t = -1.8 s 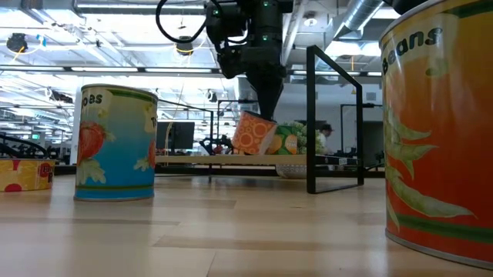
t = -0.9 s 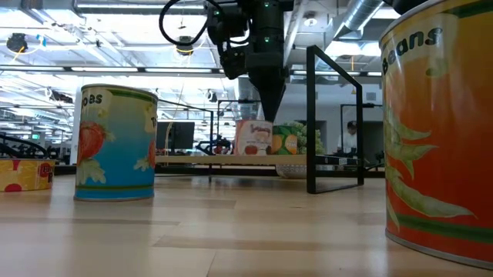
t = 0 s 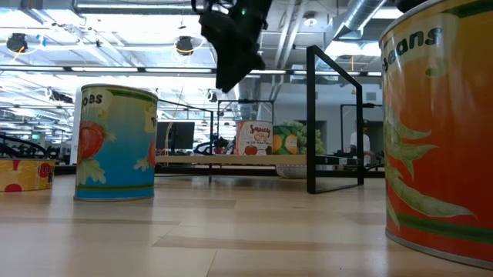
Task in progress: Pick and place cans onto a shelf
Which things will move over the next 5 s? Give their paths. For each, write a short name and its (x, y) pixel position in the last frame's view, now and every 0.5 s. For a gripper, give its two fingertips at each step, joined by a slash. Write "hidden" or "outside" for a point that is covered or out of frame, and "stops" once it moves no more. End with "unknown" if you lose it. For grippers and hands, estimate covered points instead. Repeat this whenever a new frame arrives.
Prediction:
Saucy O's can: (254, 138) (254, 138) (254, 138) (261, 138) (267, 138) (267, 138) (267, 138) (261, 138) stops
robot's right gripper: (217, 94)/(224, 98) (228, 121)/(234, 122) (233, 131)/(239, 132) (244, 133)/(249, 133) (252, 102)/(257, 105) (285, 110)/(286, 113) (294, 133)/(295, 132) (283, 134)/(285, 134) (287, 76)/(289, 79) outside outside

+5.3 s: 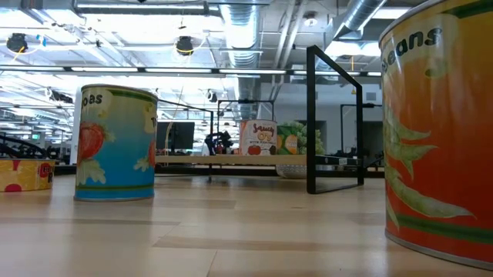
orange-red green beans can: (456, 131) (456, 131) (456, 131) (454, 130) (444, 127) (422, 125) (308, 60) (228, 29) (226, 81) (224, 116) (225, 127)
robot's left gripper: outside (148, 3)/(148, 3) (148, 3)/(148, 3) (148, 3)/(148, 3) (148, 3)/(148, 3) (148, 3)/(148, 3) (147, 3)/(147, 3) outside outside stops
robot's right gripper: outside outside (465, 1)/(449, 38) (452, 33)/(439, 63) (441, 64)/(431, 88) (405, 88)/(404, 98) outside (239, 2)/(239, 2) (245, 65)/(245, 65) (238, 101)/(238, 101) (234, 109)/(234, 109)

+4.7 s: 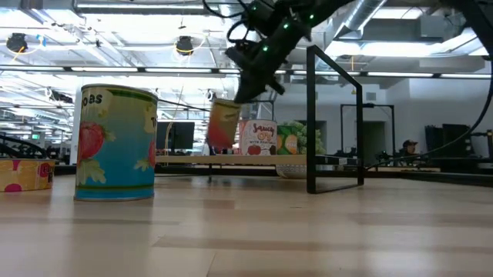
orange-red green beans can: (223, 124) (226, 129) (232, 131) stops
green pears can: hidden hidden hidden hidden hidden hidden hidden hidden (138, 150) (153, 125) (172, 110)
robot's left gripper: outside outside outside outside (141, 4)/(141, 4) (180, 27)/(180, 26) (163, 43)/(159, 37) (126, 93)/(117, 89) (126, 121)/(117, 120) (131, 116)/(131, 116) (170, 73)/(170, 73)
robot's right gripper: (236, 107)/(236, 107) (236, 110)/(236, 110) (241, 115)/(243, 116) (234, 104)/(237, 105) (285, 14)/(286, 20) outside (408, 25)/(409, 27) (448, 53)/(450, 55) (447, 52)/(449, 54) (446, 52)/(449, 54) (439, 52)/(441, 53)

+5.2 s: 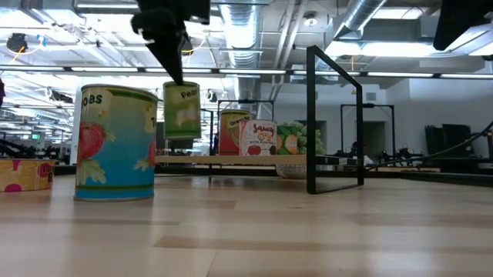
green pears can: (182, 111) (188, 129) (200, 133) stops
blue tomatoes can: (116, 142) (116, 142) (116, 142) (116, 142) (116, 142) (116, 142) (116, 142) (117, 142) (118, 142) (118, 142) (148, 133)
robot's left gripper: (181, 84)/(181, 84) (189, 108)/(189, 108) (201, 114)/(201, 114) (202, 115)/(202, 115) (205, 113)/(205, 114) (201, 82)/(202, 78) (145, 64)/(140, 56) (99, 69)/(87, 59) (108, 93)/(97, 88) (94, 87)/(79, 80) (117, 104)/(105, 102)
robot's right gripper: (438, 51)/(441, 53) (438, 51)/(441, 53) (438, 51)/(440, 53) (438, 51)/(440, 53) (438, 51)/(440, 53) (435, 51)/(438, 53) (430, 50)/(433, 52) (422, 53)/(426, 55) (429, 54)/(432, 56) stops

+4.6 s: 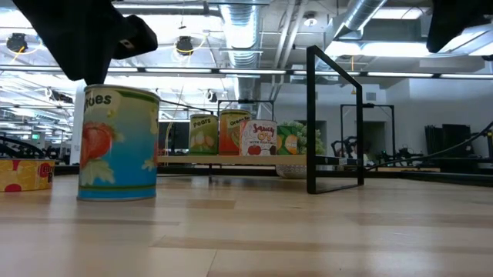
blue tomatoes can: (119, 142) (156, 131) (190, 115) (187, 112) (175, 127) (174, 129) stops
robot's left gripper: (94, 88)/(78, 81) (138, 106)/(134, 106) (196, 67)/(196, 67) (197, 80)/(197, 80) (182, 101)/(182, 101) (181, 105)/(181, 105) (184, 106)/(184, 106) (181, 107)/(181, 107) stops

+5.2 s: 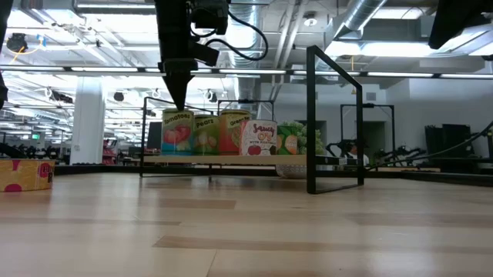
robot's left gripper: (180, 109)/(181, 109) (195, 79)/(197, 78) (179, 65)/(180, 60) (122, 61)/(115, 56) (76, 82)/(69, 77) (65, 96)/(58, 93) (69, 96)/(62, 93) (75, 96)/(68, 93) (32, 110)/(18, 106) (20, 160)/(3, 163) (12, 172)/outside
robot's right gripper: (433, 50)/(434, 52) (428, 49)/(430, 51) (382, 39)/(383, 42) (268, 52)/(271, 57) (254, 102)/(257, 104) (240, 111)/(243, 113) (236, 109)/(239, 111) (224, 73)/(227, 76) (321, 19)/(322, 22) outside outside

